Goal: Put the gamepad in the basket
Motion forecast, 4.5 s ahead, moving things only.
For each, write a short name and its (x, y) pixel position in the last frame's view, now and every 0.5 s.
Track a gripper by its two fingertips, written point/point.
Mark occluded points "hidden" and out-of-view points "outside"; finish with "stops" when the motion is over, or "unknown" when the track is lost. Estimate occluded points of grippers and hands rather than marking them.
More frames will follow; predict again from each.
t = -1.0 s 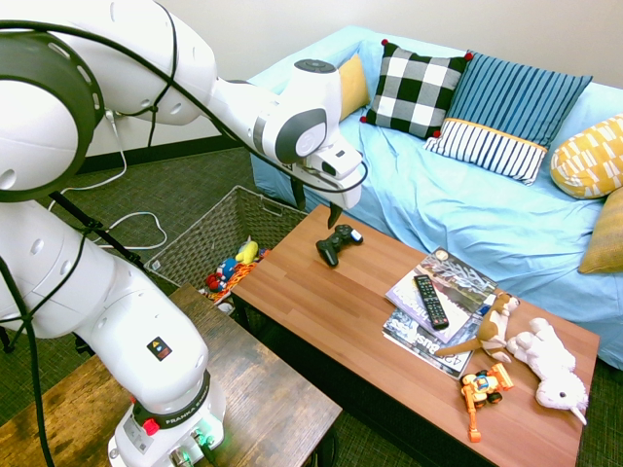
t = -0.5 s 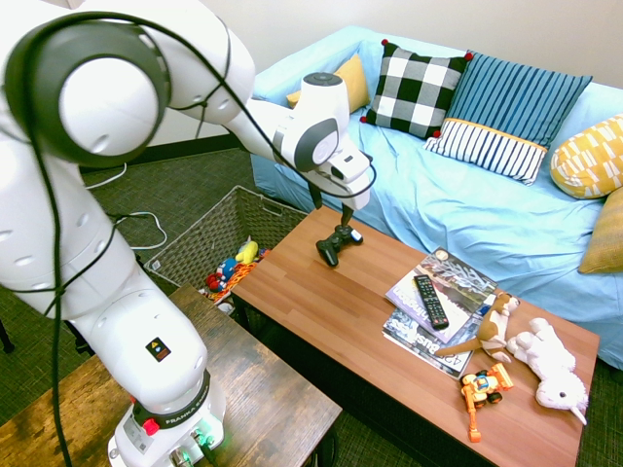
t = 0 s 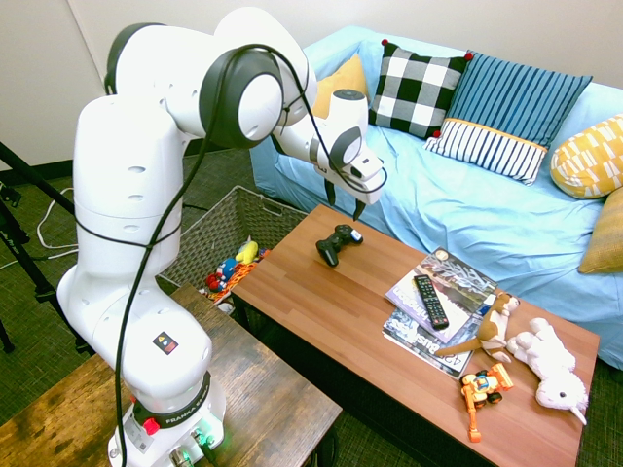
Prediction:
black gamepad: (338, 243) (338, 243) (338, 243) (338, 243) (338, 243) (339, 243) (331, 227) (294, 199) (259, 206) (249, 219)
robot gripper: (332, 205)/(354, 220) (330, 218)/(352, 232) (326, 227)/(349, 239) (328, 233)/(350, 245) (329, 236)/(351, 249) (331, 238)/(350, 249) (322, 223)/(337, 231) (284, 196)/(300, 202) (249, 204)/(265, 210) (240, 216)/(256, 222)

